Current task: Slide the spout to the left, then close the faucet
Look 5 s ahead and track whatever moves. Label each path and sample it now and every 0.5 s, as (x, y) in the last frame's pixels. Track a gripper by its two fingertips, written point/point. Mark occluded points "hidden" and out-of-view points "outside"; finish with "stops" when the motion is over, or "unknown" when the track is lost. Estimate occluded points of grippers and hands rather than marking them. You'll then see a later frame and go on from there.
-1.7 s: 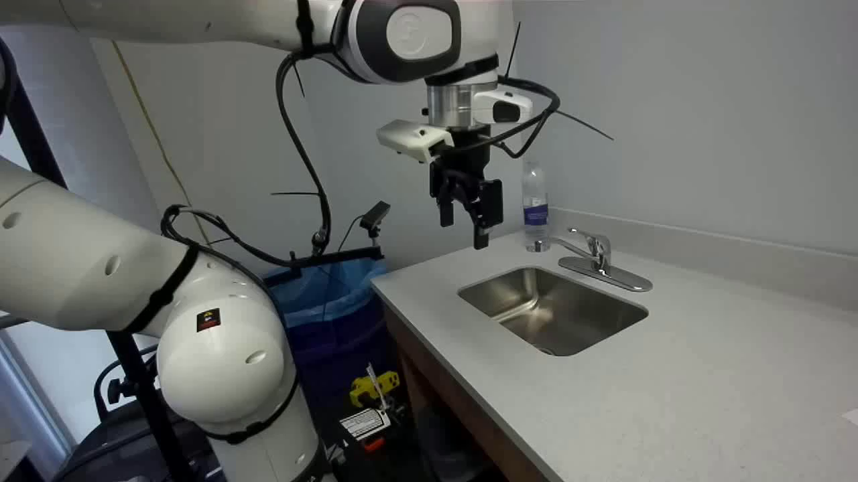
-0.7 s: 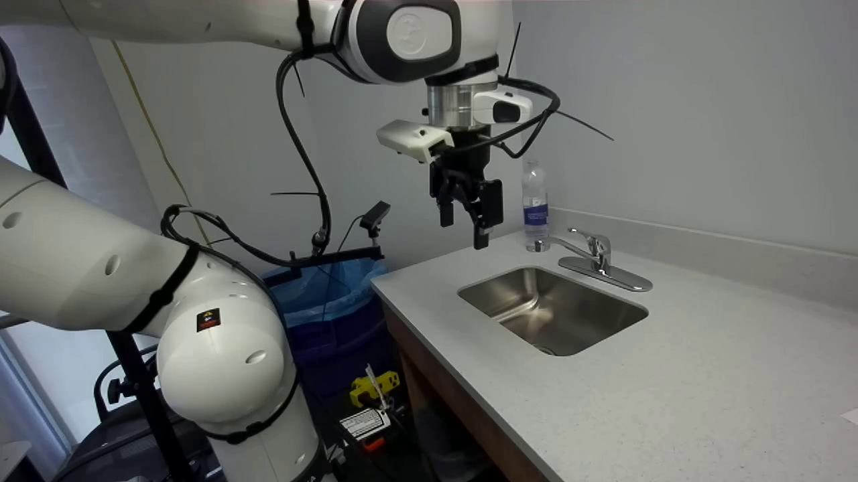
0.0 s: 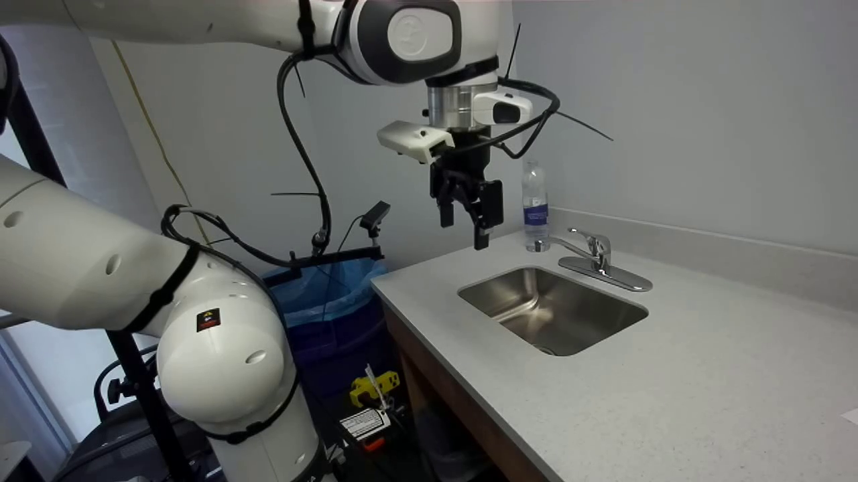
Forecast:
gripper: (481, 248)/(450, 228) (501, 239)/(468, 223) (541, 205)/(505, 195) (574, 197)/(536, 189) (594, 218)/(556, 209) (598, 221)/(560, 213) (597, 224)/(558, 215) (596, 249)/(558, 239) (607, 259)/(568, 249) (595, 260)/(558, 250) (589, 260)/(554, 249)

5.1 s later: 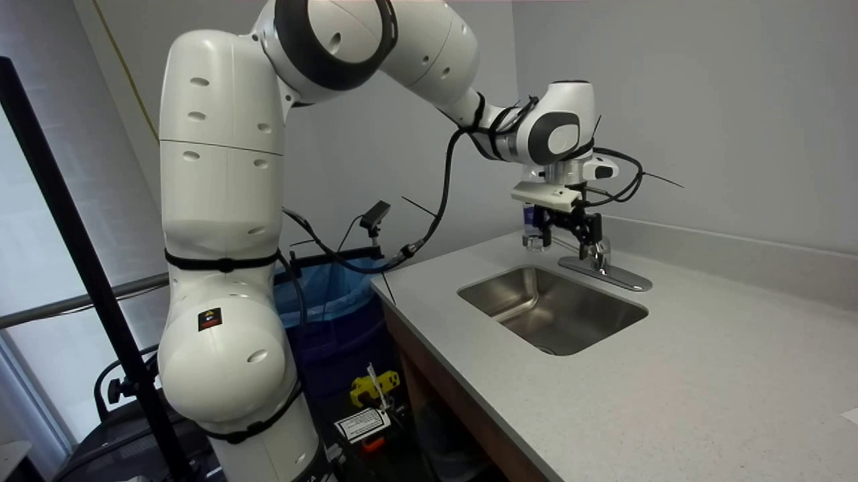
gripper: (582, 258)/(548, 247) (560, 251)/(530, 240) (557, 243)/(528, 233) (558, 237)/(529, 227) (558, 229)/(530, 220) (563, 211)/(534, 202) (570, 202)/(541, 194) (580, 206)/(551, 197) (588, 218)/(558, 208) (591, 235)/(561, 223) (586, 239)/(556, 227)

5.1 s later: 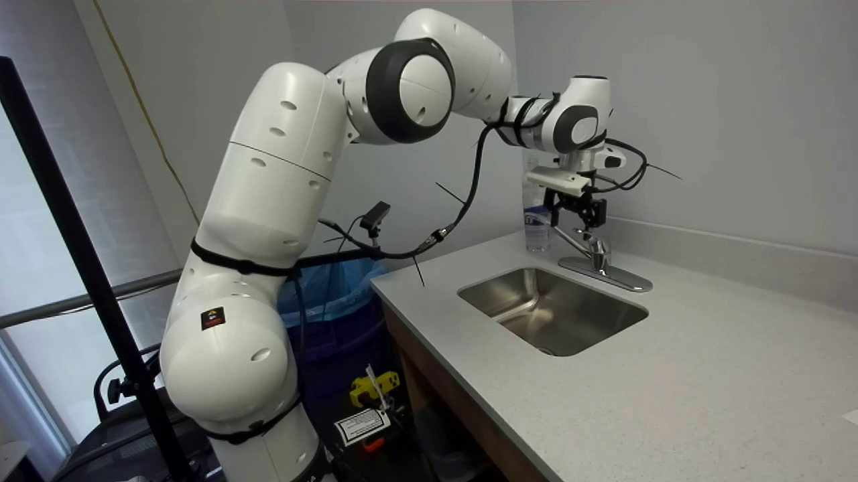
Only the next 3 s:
gripper: (586, 239)/(556, 227) (592, 228)/(560, 218) (593, 201)/(560, 193) (583, 183)/(545, 178) (568, 191)/(527, 185) (557, 199)/(515, 192) (556, 199)/(515, 193)

